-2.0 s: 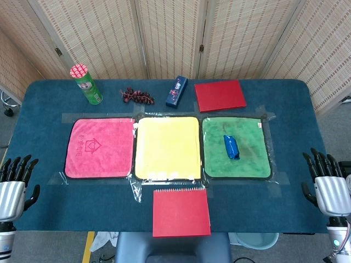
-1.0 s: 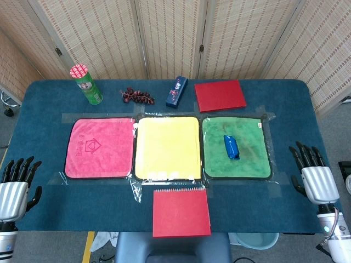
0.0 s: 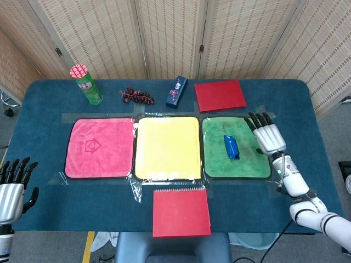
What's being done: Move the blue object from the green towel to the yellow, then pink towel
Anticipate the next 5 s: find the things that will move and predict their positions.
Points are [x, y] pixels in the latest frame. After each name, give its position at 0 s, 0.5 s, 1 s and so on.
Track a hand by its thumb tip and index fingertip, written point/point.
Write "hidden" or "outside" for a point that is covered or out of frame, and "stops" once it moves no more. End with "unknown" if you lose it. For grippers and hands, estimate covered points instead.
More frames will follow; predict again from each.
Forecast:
blue snack packet: [231, 147] [231, 147] [231, 147] [216, 144] [217, 147] [217, 147] [207, 148] [184, 153] [172, 157] stops
left robot hand: [37, 187]/[37, 163] [37, 188]/[38, 163] [37, 189]/[37, 164] [36, 190]/[37, 165] [33, 191]/[33, 166] [33, 192]/[34, 167] [33, 192]/[34, 167] [31, 193]/[31, 169] [33, 192]/[34, 167] [38, 190]/[40, 165] [32, 194]/[33, 169]
right robot hand: [257, 150]/[245, 118] [246, 148]/[234, 118] [237, 150]/[224, 122] [210, 146]/[195, 122] [213, 145]/[197, 117] [232, 142]/[217, 116] [215, 146]/[201, 121] [191, 150]/[175, 125] [182, 151]/[163, 127] [189, 152]/[170, 129] [174, 155]/[157, 134]

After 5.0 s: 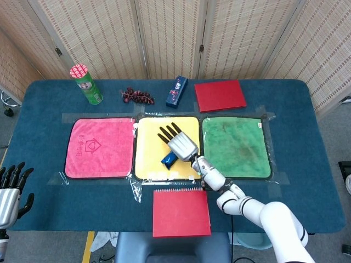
blue snack packet: [172, 157] [156, 158] [160, 159] [161, 159] [161, 159] [161, 159] [161, 159] [161, 159] [154, 159] [134, 155] [122, 153]
left robot hand: [32, 193]/[33, 169] [29, 195]/[30, 170] [45, 185]/[50, 161] [76, 174]/[89, 154] [119, 172]/[140, 158] [154, 169]/[172, 160] [161, 168]/[174, 160] [160, 171]/[171, 162] [153, 171]/[164, 162] [133, 166]/[143, 155] [120, 158]/[127, 146]
right robot hand: [175, 155]/[158, 134] [156, 158]/[136, 135] [174, 152]/[152, 132] [238, 158]/[219, 128] [276, 171]/[267, 135] [281, 173]/[274, 136] [283, 173]/[278, 135] stops

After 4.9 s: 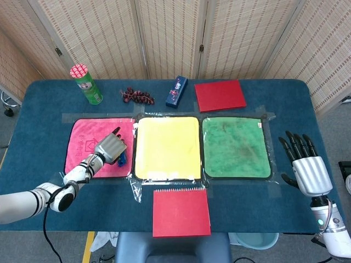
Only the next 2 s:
blue snack packet: [122, 153] [122, 153] [120, 153] [110, 152] [106, 151]
left robot hand: [119, 158]/[125, 146] [130, 162]/[139, 149] [122, 167]/[131, 155] [113, 157]/[118, 144] [87, 148]/[92, 131]
right robot hand: [282, 174]/[279, 138] [281, 175]/[279, 138] [281, 175]/[280, 138] [284, 175]/[283, 138] [293, 178]/[294, 139]

